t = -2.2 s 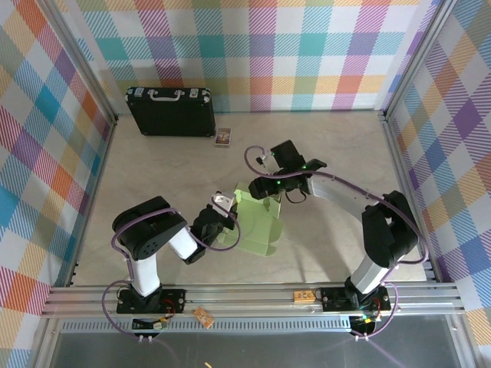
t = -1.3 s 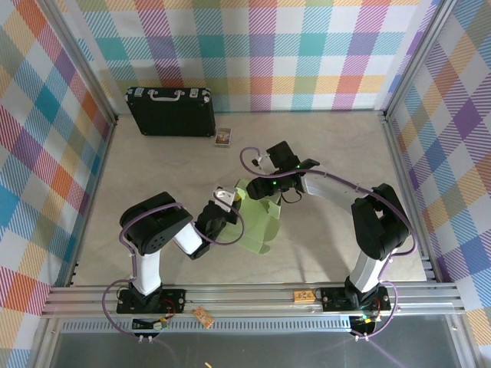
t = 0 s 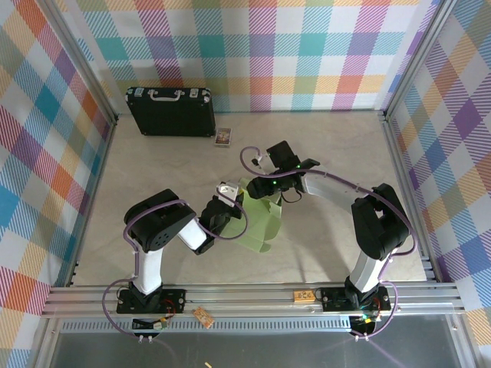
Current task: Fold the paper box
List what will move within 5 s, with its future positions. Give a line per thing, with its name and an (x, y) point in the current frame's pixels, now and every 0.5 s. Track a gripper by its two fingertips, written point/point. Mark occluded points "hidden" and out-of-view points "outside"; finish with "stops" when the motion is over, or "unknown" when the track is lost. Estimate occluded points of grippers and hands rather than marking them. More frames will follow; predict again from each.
light green paper box: (254, 214) (253, 212) (253, 213) (253, 213) (252, 213) (251, 212) (247, 209) (251, 204) (256, 195) (260, 190) (261, 193)
robot's left gripper: (237, 188)/(240, 189) (238, 188)/(238, 188) (237, 190)/(238, 190) (236, 190)/(237, 190) (232, 191)/(239, 193) (229, 185)/(239, 188) (228, 189)/(238, 192) (211, 185)/(224, 186) (198, 198)/(212, 199) (199, 204)/(214, 205) (213, 206)/(227, 207)
robot's right gripper: (251, 191)/(262, 186) (251, 191)/(262, 186) (251, 192)/(262, 187) (250, 192)/(261, 187) (251, 193)/(261, 188) (251, 193)/(262, 189) (251, 195)/(263, 190) (255, 192)/(268, 188) (277, 190)/(290, 192) (275, 198)/(288, 205) (283, 194)/(299, 201)

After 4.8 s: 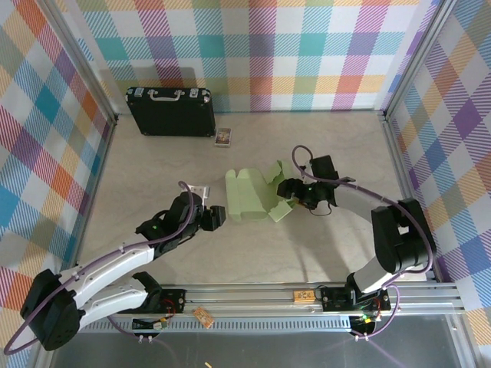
light green paper box: (260, 193) (263, 194) (265, 194) (265, 196) (252, 205) (244, 214) (246, 213) (252, 207) (257, 202) stops
robot's left gripper: (207, 208)/(222, 209) (218, 210)/(233, 210) (233, 203)/(243, 201) (239, 192)/(240, 192) (232, 185)/(232, 185) (227, 194)/(228, 194) (236, 184)/(236, 185) (237, 178)/(241, 188) (193, 172)/(217, 179) (198, 234)/(212, 228) (220, 224)/(228, 218)
robot's right gripper: (279, 193)/(295, 200) (285, 196)/(300, 203) (283, 196)/(297, 203) (282, 196)/(297, 203) (284, 191)/(303, 196) (282, 200)/(296, 201) (269, 212)/(280, 211) (273, 211)/(278, 210) (278, 210)/(280, 210) stops

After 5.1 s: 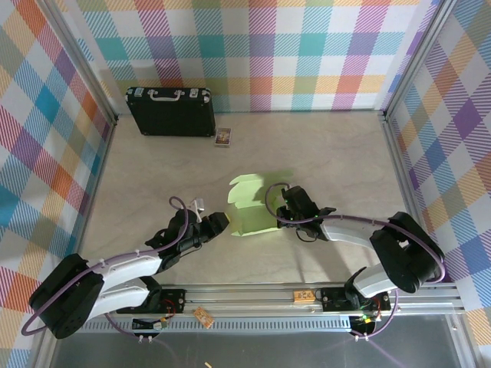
robot's left gripper: (222, 223)/(229, 218) (229, 223)/(233, 221) (233, 223)/(236, 221) (233, 223)/(239, 221) (231, 223)/(233, 222) (231, 221)/(233, 220) (231, 224)/(239, 223) (233, 222)/(234, 222) stops
robot's right gripper: (280, 214)/(281, 214) (278, 213)/(279, 213) (277, 213)/(278, 213) (276, 213)/(277, 213) (275, 214)/(276, 214) (273, 212)/(274, 212) (272, 212)/(273, 212) (272, 212)/(273, 212) (271, 212)/(272, 212) (265, 217)/(277, 215) (275, 214)/(281, 213)

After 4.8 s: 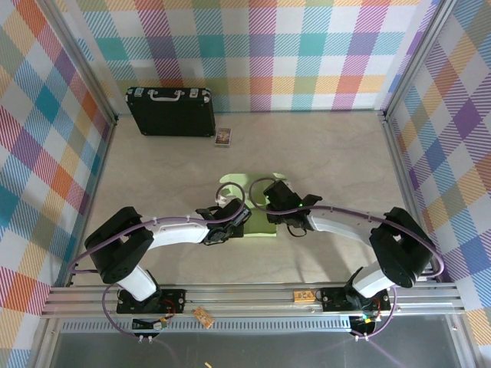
robot's left gripper: (233, 226)/(234, 226) (229, 226)/(241, 226) (218, 217)/(233, 214) (229, 215)/(235, 214) (235, 212)/(236, 211) stops

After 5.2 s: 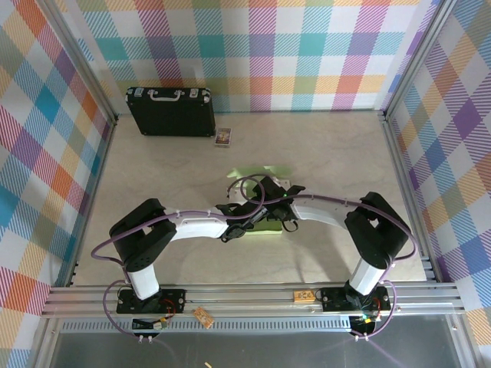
robot's left gripper: (237, 213)/(239, 213) (238, 213)/(239, 213) (238, 214)/(239, 213) (237, 214)/(239, 214) (236, 213)/(237, 213) (233, 214)/(235, 214) (232, 217)/(237, 217) (230, 217)/(241, 217) (216, 218)/(232, 218) (204, 211)/(221, 211) (208, 203)/(227, 205)
robot's right gripper: (280, 210)/(281, 210) (279, 213)/(284, 212) (281, 216)/(282, 216) (281, 214)/(282, 214) (277, 213)/(278, 212) (274, 215)/(275, 215) (275, 215)/(276, 215) (276, 215)/(277, 215) (276, 216)/(284, 215) (275, 207)/(292, 203) (281, 204)/(295, 196)

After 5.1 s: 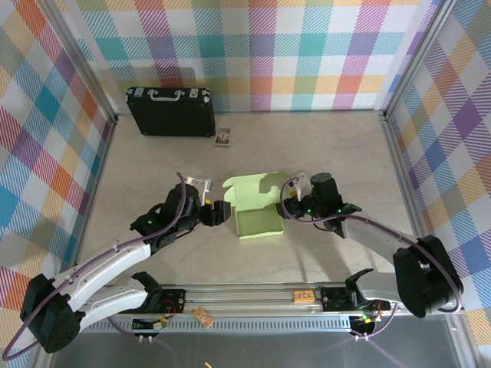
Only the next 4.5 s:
robot's left gripper: (210, 202)/(228, 205) (208, 194)/(226, 196) (229, 159)/(245, 169) (240, 178)/(248, 189) (244, 187)/(244, 188) (241, 188)/(241, 188) (236, 192)/(237, 192) (237, 196)/(237, 196) stops
robot's right gripper: (277, 203)/(290, 195) (275, 198)/(287, 190) (275, 194)/(284, 186) (274, 191)/(278, 186) (274, 188)/(276, 186) (272, 190)/(272, 189) (264, 194)/(265, 193) (259, 197)/(268, 184) (287, 186)/(298, 177) (274, 199)/(281, 188)

